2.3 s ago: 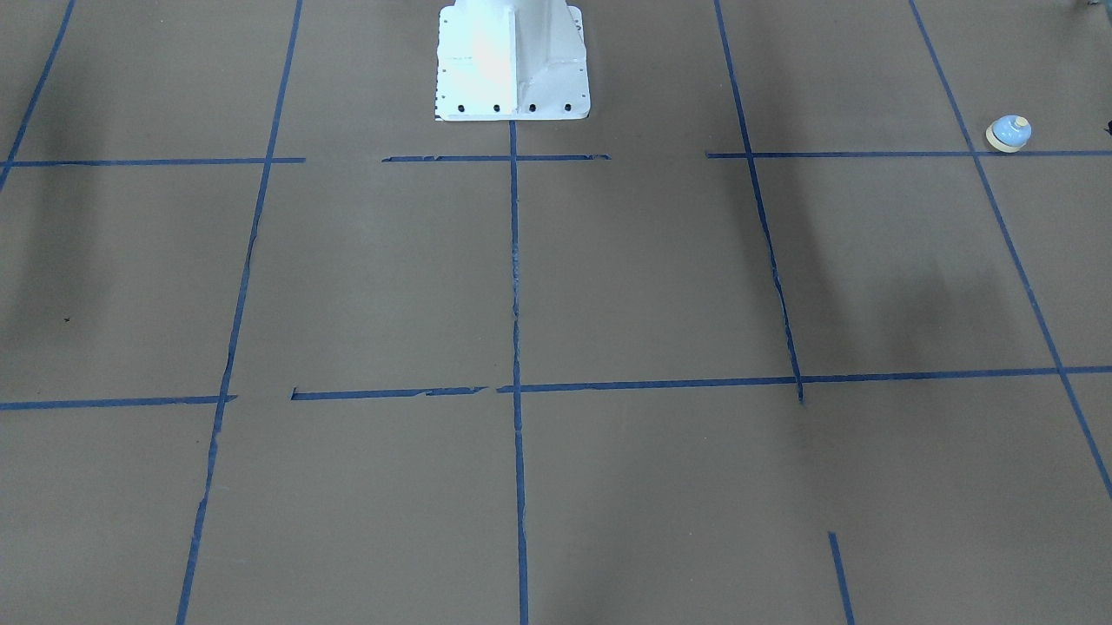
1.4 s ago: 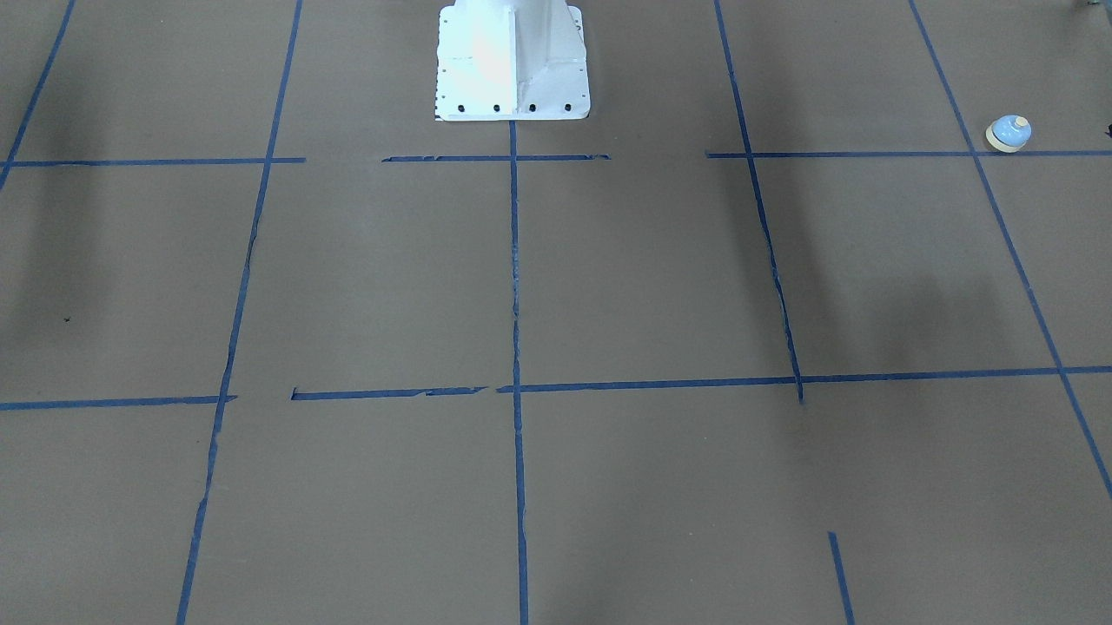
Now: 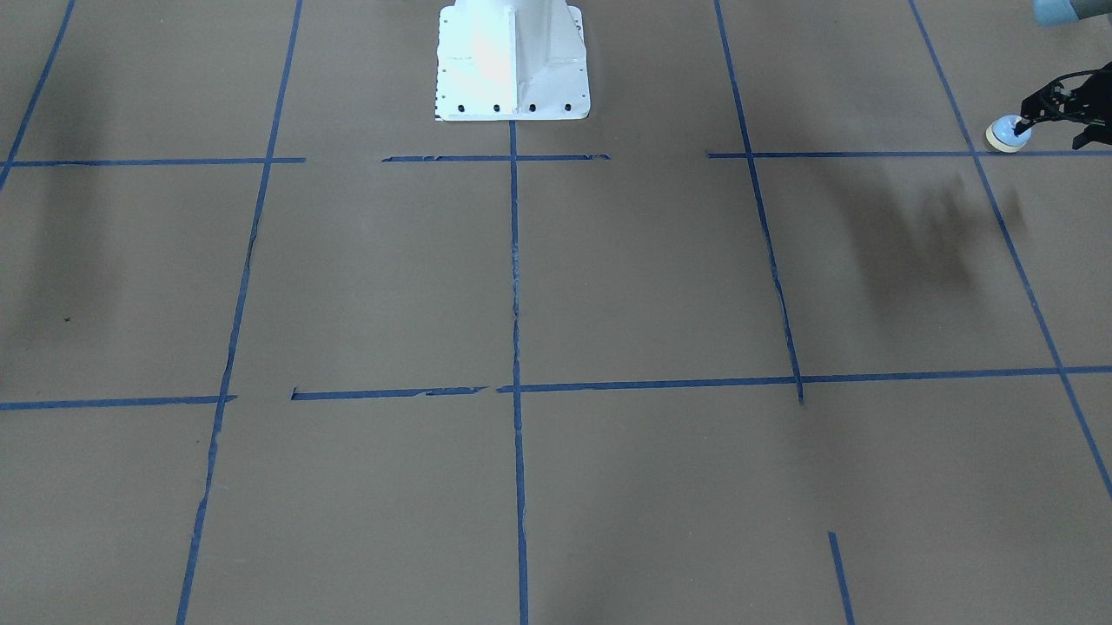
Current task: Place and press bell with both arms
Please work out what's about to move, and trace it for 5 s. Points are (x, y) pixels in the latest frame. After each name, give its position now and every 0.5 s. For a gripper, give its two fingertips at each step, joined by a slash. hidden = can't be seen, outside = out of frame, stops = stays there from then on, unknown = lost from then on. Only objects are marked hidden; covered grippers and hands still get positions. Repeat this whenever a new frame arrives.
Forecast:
light blue call bell: (1008, 134) (1008, 134) (1008, 134) (1008, 134) (974, 151) (932, 171) (807, 214) (662, 263) (576, 306) (547, 345) (519, 384)
robot's left gripper: (1070, 144)/(1017, 131) (1040, 139)/(991, 125) (1033, 135)/(986, 121) (1027, 134)/(987, 122) (1007, 147)/(973, 136) (951, 169)/(915, 162) (833, 211)/(797, 206) (681, 241)/(641, 243) (569, 312)/(527, 320) (526, 362)/(484, 372) (534, 369)/(493, 379)

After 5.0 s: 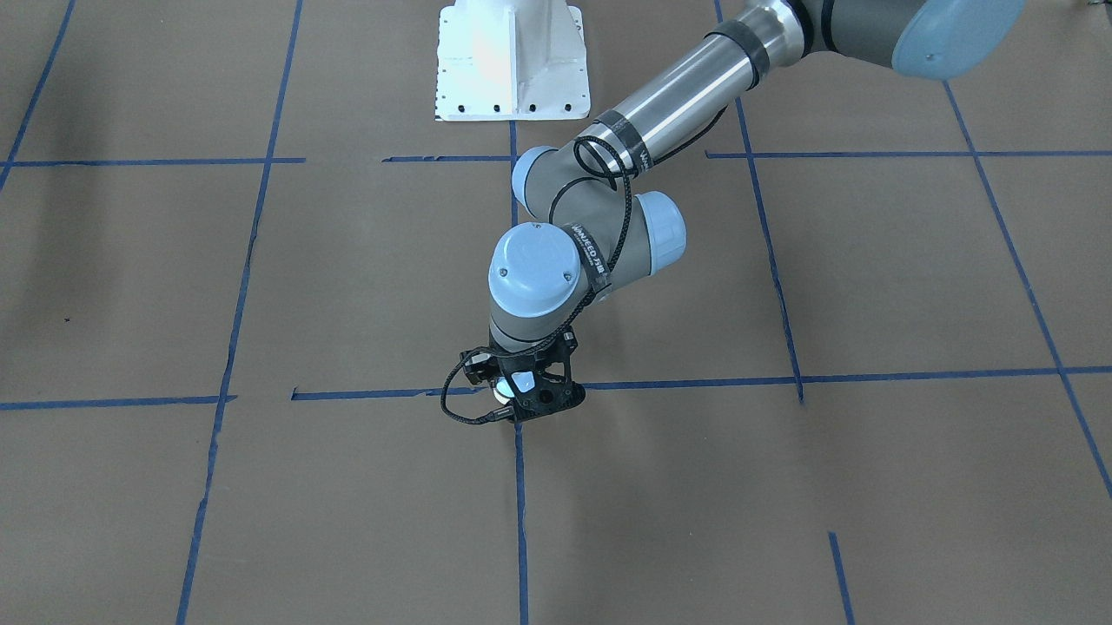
robot's left gripper: (536, 368)/(494, 379) (554, 364)/(494, 380) (577, 352)/(511, 368) (738, 299)/(671, 297) (964, 236)/(893, 224) outside/(1104, 177) outside stops
robot's right gripper: outside outside outside outside (36, 231)/outside (217, 256)/(142, 281) (353, 273)/(282, 292) (478, 335)/(451, 339) (515, 373)/(515, 373) (523, 389)/(523, 389) (525, 390)/(525, 390)

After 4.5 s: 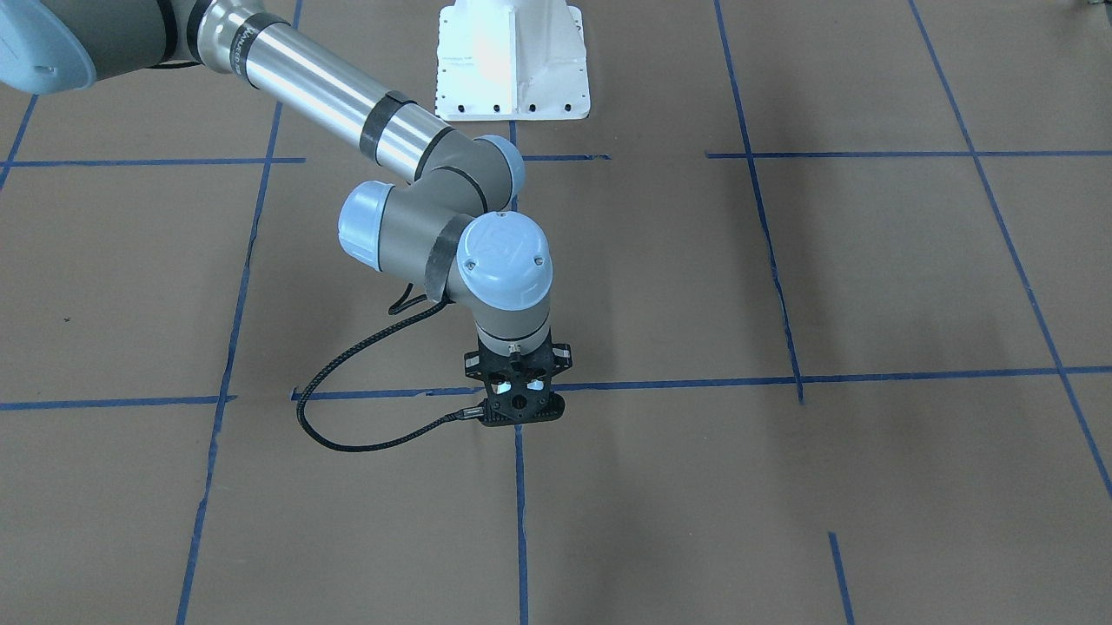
robot's right gripper: (523, 388)/(523, 388) (525, 390)/(525, 390) (550, 385)/(550, 385) (514, 404)/(484, 408) (320, 393)/(242, 414) (89, 327)/(5, 353) outside outside stops

